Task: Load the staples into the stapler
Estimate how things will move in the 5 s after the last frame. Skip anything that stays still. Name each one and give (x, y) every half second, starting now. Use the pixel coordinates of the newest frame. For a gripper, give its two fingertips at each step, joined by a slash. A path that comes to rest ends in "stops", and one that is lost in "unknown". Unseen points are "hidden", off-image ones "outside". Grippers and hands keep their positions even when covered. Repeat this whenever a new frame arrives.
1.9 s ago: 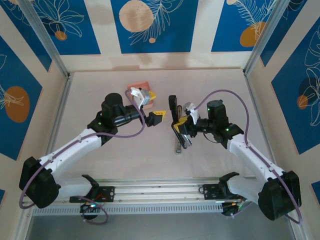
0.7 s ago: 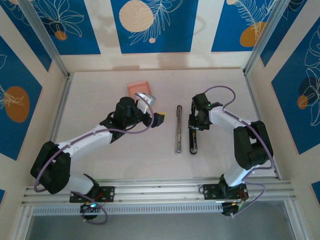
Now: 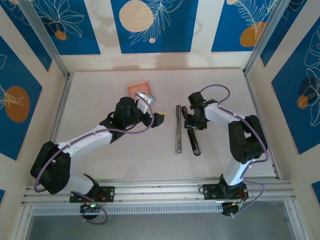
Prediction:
pink tray: (141, 95) (141, 95) (141, 95) (141, 95) (141, 95) (141, 95) (141, 97) (142, 103) (145, 114) (150, 122) (152, 125)
robot's left gripper: (153, 105)/(165, 114) (153, 105)/(165, 114) (149, 104)/(162, 111) (146, 94)/(159, 99) (143, 99)/(155, 106) (143, 104)/(153, 110) (145, 108)/(155, 114) (147, 114)/(156, 119) (153, 126)/(162, 132) (161, 135)/(169, 142) (139, 122)/(150, 126)
robot's right gripper: (188, 127)/(195, 128) (190, 129)/(193, 129) (188, 127)/(196, 128) (187, 118)/(196, 120) (185, 124)/(193, 125) (184, 123)/(193, 124) (185, 124)/(194, 125) (186, 125)/(194, 126) (184, 126)/(193, 128) (179, 126)/(188, 126) (164, 119)/(172, 118)

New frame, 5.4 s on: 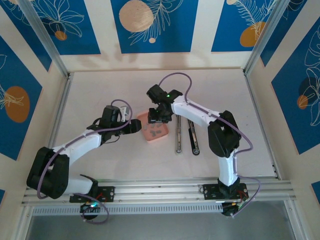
robot's left gripper: (131, 126)/(140, 125) (134, 126)/(141, 123) (135, 128)/(140, 125) (135, 128)/(140, 125) (135, 128)/(140, 125) (135, 128)/(140, 125) (135, 128)/(140, 125) (136, 128)/(140, 125) (136, 128)/(140, 126) (134, 127)/(139, 125) (130, 121)/(136, 120)
robot's right gripper: (152, 122)/(159, 121) (151, 125)/(157, 125) (151, 123)/(157, 123) (150, 123)/(155, 123) (150, 124)/(156, 124) (151, 124)/(155, 125) (152, 125)/(155, 125) (152, 125)/(155, 125) (152, 125)/(154, 125) (151, 123)/(153, 123) (149, 116)/(151, 116)

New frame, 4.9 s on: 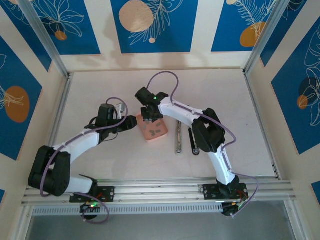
robot's left gripper: (131, 123)/(137, 121) (130, 121)/(137, 120) (135, 120)/(142, 120) (145, 121)/(151, 123) (145, 126)/(152, 129) (140, 126)/(148, 128) stops
robot's right gripper: (149, 118)/(151, 117) (154, 116)/(156, 115) (160, 116)/(162, 116) (171, 123)/(173, 123) (177, 136)/(179, 136) (181, 142)/(183, 142) (179, 142)/(181, 142) stops

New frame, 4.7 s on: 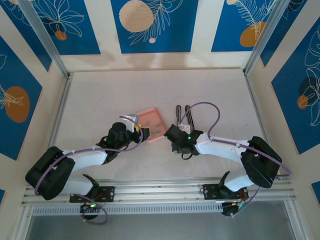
robot's left gripper: (141, 126)/(149, 128) (141, 126)/(149, 128) (138, 126)/(147, 127) (130, 129)/(137, 127) (135, 133)/(141, 130) (134, 129)/(140, 126) (126, 126)/(133, 123) (124, 127)/(132, 124) (124, 127)/(132, 124) (123, 126)/(131, 124) (126, 129)/(134, 127)
robot's right gripper: (179, 144)/(181, 144) (178, 145)/(182, 146) (173, 134)/(179, 134) (154, 119)/(160, 119) (149, 127)/(155, 124) (149, 129)/(153, 126) (149, 133)/(153, 129) (151, 132)/(153, 129) (151, 128)/(153, 127) (151, 122)/(153, 121) (153, 132)/(155, 131)

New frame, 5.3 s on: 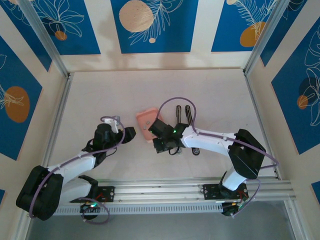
robot's right gripper: (159, 146)/(161, 145) (162, 156)/(164, 155) (162, 158)/(165, 157) (160, 157)/(165, 156) (161, 157)/(166, 156) (160, 157)/(165, 156) (160, 159)/(165, 158) (161, 159)/(164, 158) (162, 157)/(165, 156) (164, 148)/(167, 148) (186, 141)/(189, 141)

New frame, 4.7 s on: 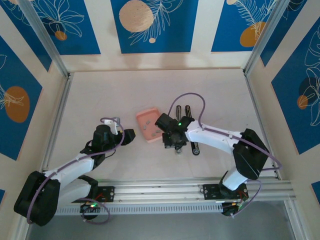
robot's left gripper: (127, 132)/(134, 131) (127, 133)/(135, 132) (128, 132)/(135, 131) (128, 133)/(135, 132) (128, 132)/(136, 131) (130, 130)/(138, 130) (131, 129)/(138, 129) (132, 130)/(139, 130) stops
robot's right gripper: (170, 143)/(173, 143) (199, 141)/(201, 141) (204, 146)/(207, 146) (200, 147)/(203, 147) (198, 146)/(201, 147) (193, 140)/(196, 140) (194, 144)/(196, 144) stops

